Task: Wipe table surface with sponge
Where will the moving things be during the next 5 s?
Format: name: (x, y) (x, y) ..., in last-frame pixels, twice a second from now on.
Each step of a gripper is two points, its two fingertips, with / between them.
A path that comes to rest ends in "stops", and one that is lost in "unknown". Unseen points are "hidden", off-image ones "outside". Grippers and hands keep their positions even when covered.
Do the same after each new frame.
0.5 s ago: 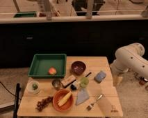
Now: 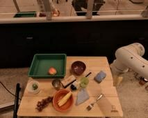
robot's right gripper: (115, 86)/(111, 69) (115, 86)/(111, 69) (115, 86)/(111, 69) (115, 86)/(111, 69) (116, 88)/(110, 71) (116, 88)/(108, 72) (114, 89)/(105, 73) (113, 89)/(103, 74) (112, 90)/(102, 75) (110, 90)/(100, 76) (109, 91)/(100, 77)

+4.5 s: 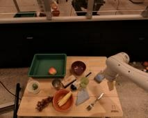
blue sponge: (100, 77) (100, 77) (101, 77) (101, 78) (101, 78) (102, 78) (102, 78) (102, 79) stops
robot's right gripper: (110, 90)/(100, 76) (109, 91)/(100, 77) (109, 92)/(100, 78) (110, 92)/(100, 79) (111, 89)/(100, 76) (109, 86)/(98, 75) (108, 84)/(96, 75) (108, 84)/(96, 75) (108, 85)/(98, 77) (104, 83)/(100, 80) (104, 82)/(103, 81)

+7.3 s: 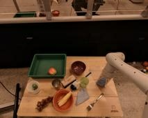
blue sponge: (102, 82) (102, 81) (102, 80) (102, 80) (99, 80) (97, 81) (101, 85) (103, 84) (101, 83) (98, 82) (96, 83)
robot's right gripper: (104, 84)/(103, 83) (104, 82)/(104, 82) (105, 82)/(104, 82) (104, 83)/(104, 82) (101, 83)/(101, 82) (99, 83)/(98, 83) (103, 89)/(102, 88) (107, 88)/(106, 87) (104, 84)/(104, 83) (100, 83)/(99, 82) (98, 86)/(97, 85)

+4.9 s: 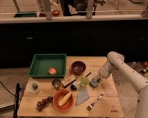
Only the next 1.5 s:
blue sponge: (95, 82) (99, 85) (102, 85) (102, 82)
robot's right gripper: (97, 84)/(97, 84) (101, 89)/(101, 88) (105, 87)/(104, 86) (103, 84)/(103, 83)

